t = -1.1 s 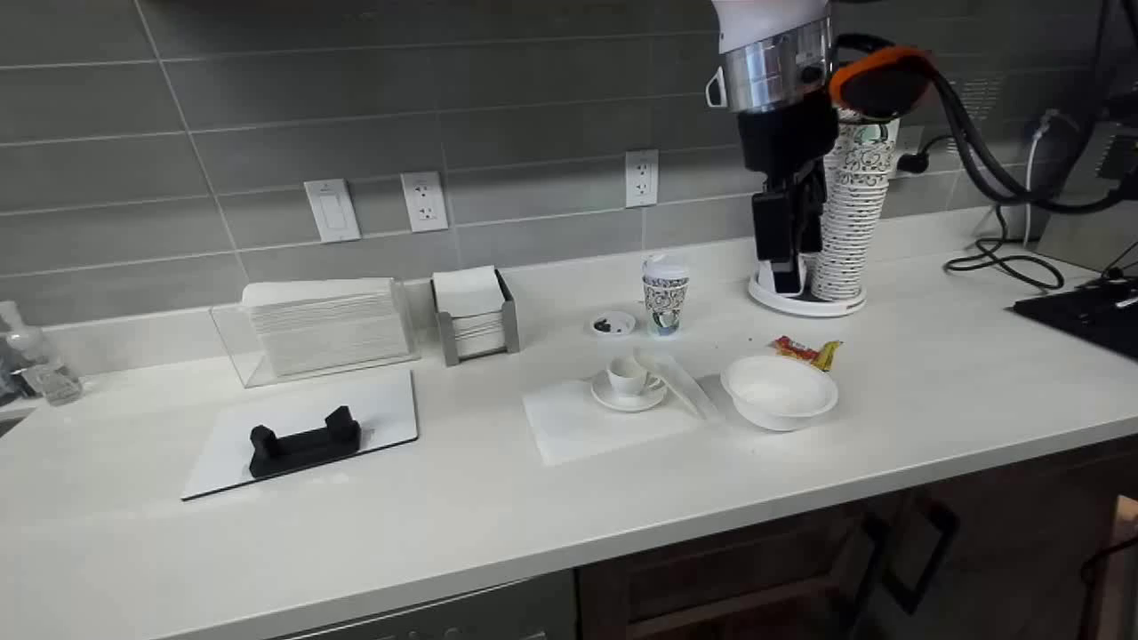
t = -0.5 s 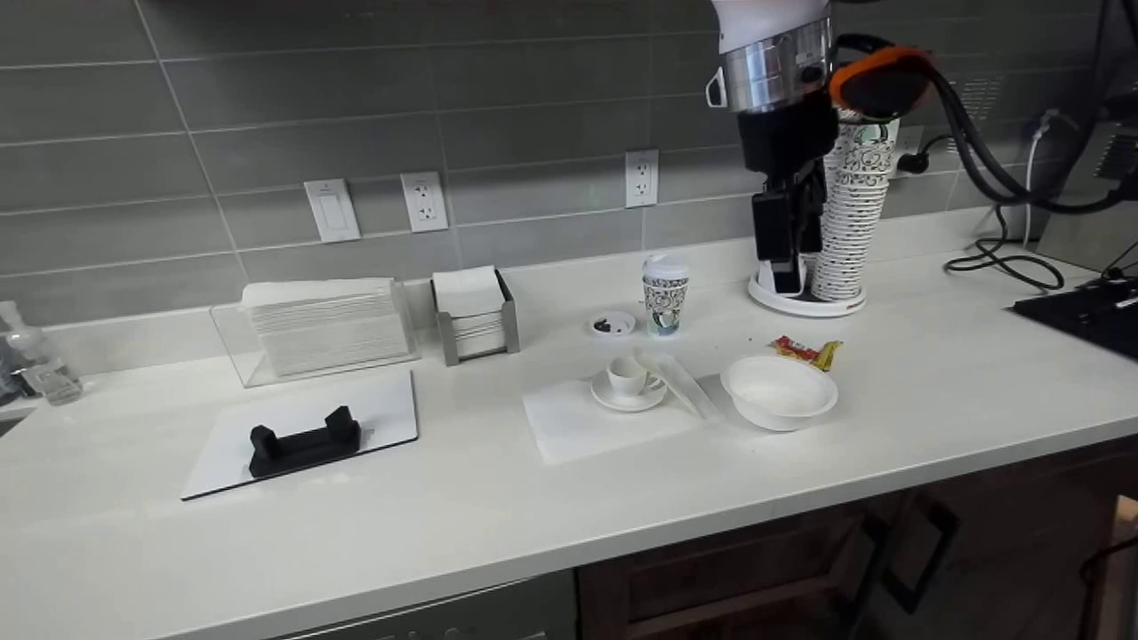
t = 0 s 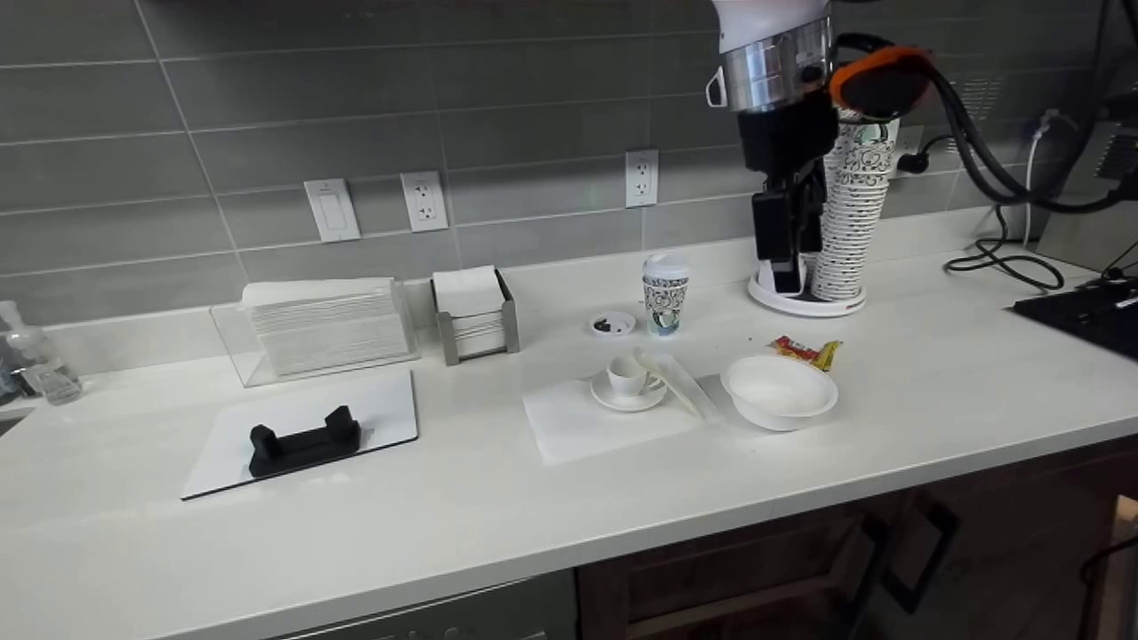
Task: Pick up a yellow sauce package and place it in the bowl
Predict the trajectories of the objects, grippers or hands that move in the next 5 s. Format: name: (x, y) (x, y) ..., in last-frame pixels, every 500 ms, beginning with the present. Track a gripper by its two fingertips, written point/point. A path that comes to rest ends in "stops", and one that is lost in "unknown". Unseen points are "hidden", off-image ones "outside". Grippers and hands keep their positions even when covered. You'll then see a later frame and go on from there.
gripper: (811, 250)/(789, 288) (803, 261)/(762, 283) (792, 277)/(741, 281) (803, 299)/(746, 296) (823, 305)/(763, 302) (824, 310)/(763, 307) (809, 334)/(756, 329) (794, 347)/(766, 344) (804, 350)/(773, 347) (813, 355)/(784, 353) (811, 356)/(774, 352)

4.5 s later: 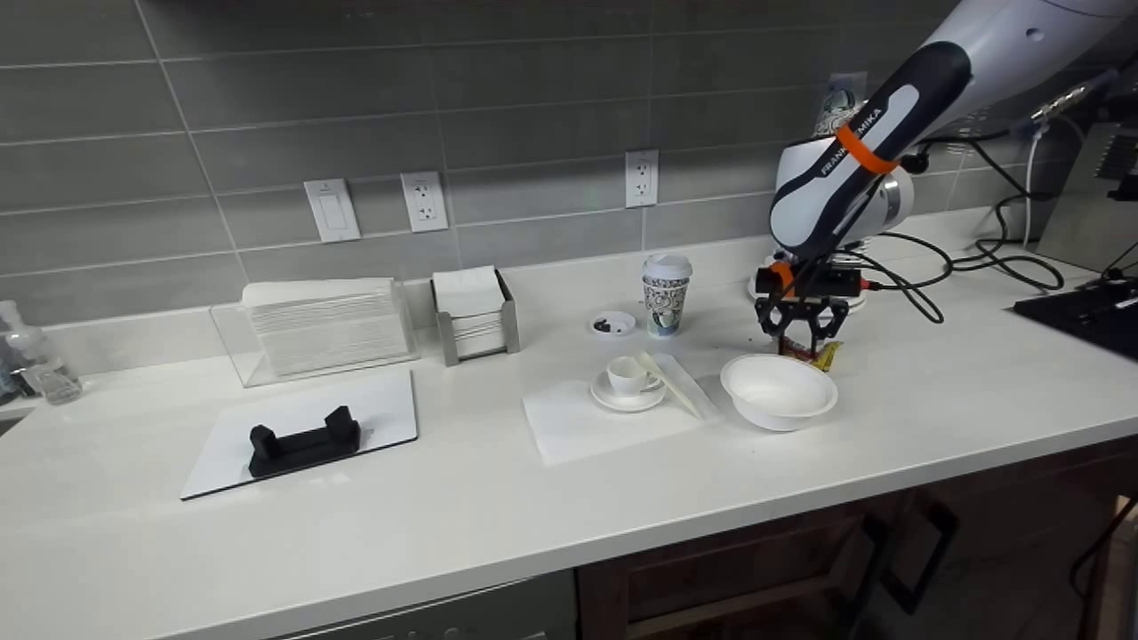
yellow sauce packet: (789, 345) (788, 344) (786, 343) (782, 343) (777, 342) (778, 342) (791, 346) (800, 349) (797, 356) (789, 372) (782, 405)
gripper: (812, 355)/(783, 353) (811, 356)/(773, 352) (802, 360)/(769, 356) (793, 358)/(770, 355) (778, 354)/(772, 353) (769, 348)/(768, 348) (789, 352)/(788, 352) (805, 350)/(805, 350) (808, 359)/(807, 359) (803, 371)/(802, 372) (804, 358)/(780, 362)

